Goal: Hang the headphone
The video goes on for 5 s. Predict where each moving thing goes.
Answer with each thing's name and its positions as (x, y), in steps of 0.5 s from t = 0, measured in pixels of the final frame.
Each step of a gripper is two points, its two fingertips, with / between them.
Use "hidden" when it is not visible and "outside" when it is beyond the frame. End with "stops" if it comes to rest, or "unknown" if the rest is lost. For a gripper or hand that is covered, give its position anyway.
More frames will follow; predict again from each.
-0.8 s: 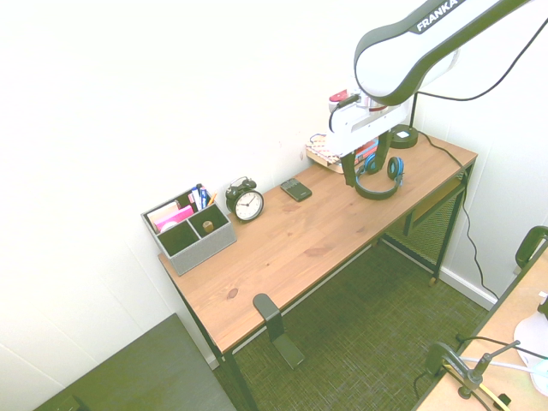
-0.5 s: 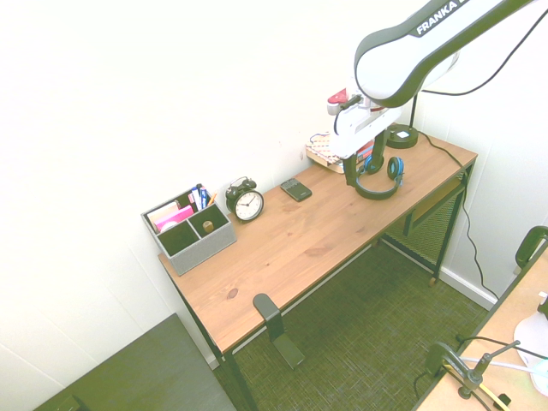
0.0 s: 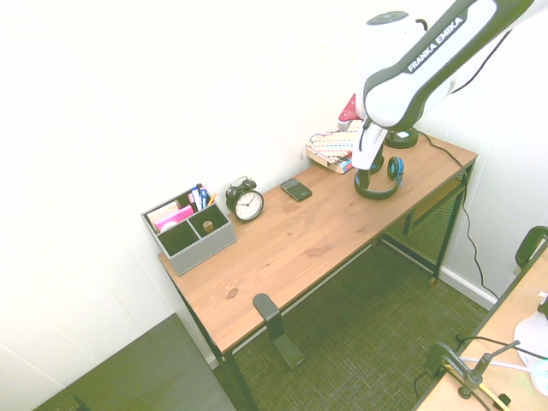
black and blue headphones: (379, 177) (379, 177) (379, 177) (380, 177) (381, 175) (377, 173) (360, 231) (343, 289) (330, 329) (323, 343) (314, 354)
robot gripper: (363, 189)/(377, 169) (365, 196)/(377, 177) (364, 197)/(373, 182) (363, 197)/(370, 187) (366, 195)/(368, 191) (358, 189)/(361, 186) (332, 245)/(336, 242) (306, 301)/(311, 297) (288, 341)/(294, 337) (283, 356)/(289, 351) (277, 363)/(284, 358)

